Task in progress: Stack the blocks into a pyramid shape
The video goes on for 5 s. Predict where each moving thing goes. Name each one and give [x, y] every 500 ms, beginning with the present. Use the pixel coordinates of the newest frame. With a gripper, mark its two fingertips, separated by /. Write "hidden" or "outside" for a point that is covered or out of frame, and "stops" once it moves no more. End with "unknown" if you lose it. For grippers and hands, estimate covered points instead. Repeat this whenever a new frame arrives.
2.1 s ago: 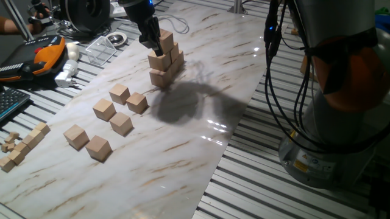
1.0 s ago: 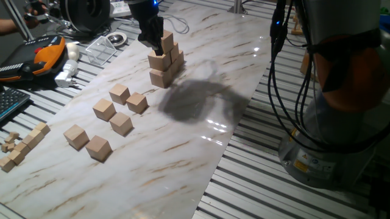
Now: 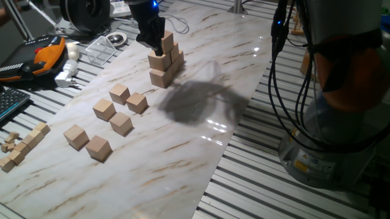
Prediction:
gripper: [159, 54]/[159, 54] [159, 54]/[159, 54] [154, 63]/[154, 63] [152, 75]/[152, 75] [152, 75]/[152, 75] [152, 75]/[152, 75] [136, 78]/[136, 78] [126, 96]/[126, 96] [115, 108]/[115, 108] [111, 112]/[111, 112] [99, 125]/[99, 125]

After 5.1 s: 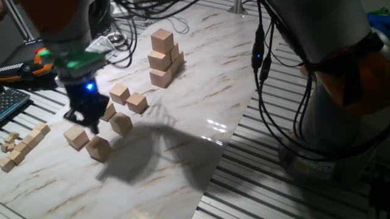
wooden cube: [98, 148] [98, 148] [98, 148] [98, 148] [99, 148] [103, 144] [103, 143] [107, 140] [112, 136] [116, 131] [120, 126]
wooden cube: [121, 123] [121, 123] [121, 123] [121, 123] [121, 123] [121, 123] [121, 123] [121, 123] [122, 123] [125, 119] [128, 115]
gripper: [96, 128]/[96, 128] [82, 146]/[82, 146] [83, 151]/[83, 151] [85, 158]/[85, 158] [88, 156]/[88, 156] [92, 147]/[92, 147] [88, 148]/[88, 148] [95, 143]/[95, 143] [104, 140]/[104, 140] [110, 135]/[110, 135] [114, 130]/[114, 130]

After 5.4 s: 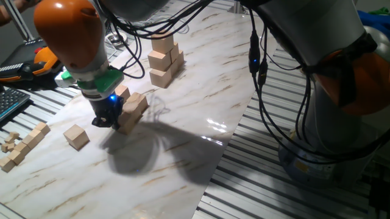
wooden cube: [76, 137] [76, 137] [76, 137] [76, 137] [76, 137] [76, 137] [76, 137] [76, 137] [76, 137] [79, 132] [89, 119]
gripper: [114, 127]/[114, 127] [115, 124]/[115, 124] [108, 126]/[108, 126] [90, 129]/[90, 129] [78, 134]/[81, 132] [68, 136]/[80, 127] [63, 138]/[82, 123] [65, 140]/[82, 126] [66, 141]/[83, 127] [70, 136]/[81, 126] [80, 124]/[91, 114]

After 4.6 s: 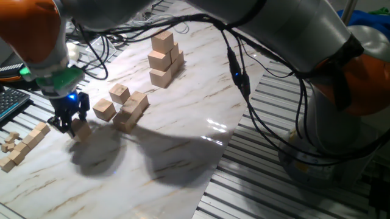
wooden cube: [79, 130] [92, 116] [105, 108] [112, 107] [119, 106] [123, 105] stops
gripper: [70, 134]/[81, 124] [84, 121]/[94, 110] [101, 110]/[111, 100] [114, 105]/[123, 96] [117, 107]/[125, 98] [117, 108]/[126, 99] [118, 108]/[126, 99] [118, 108]/[127, 99] [118, 108]/[126, 99] [115, 109]/[127, 96] [108, 107]/[122, 93]

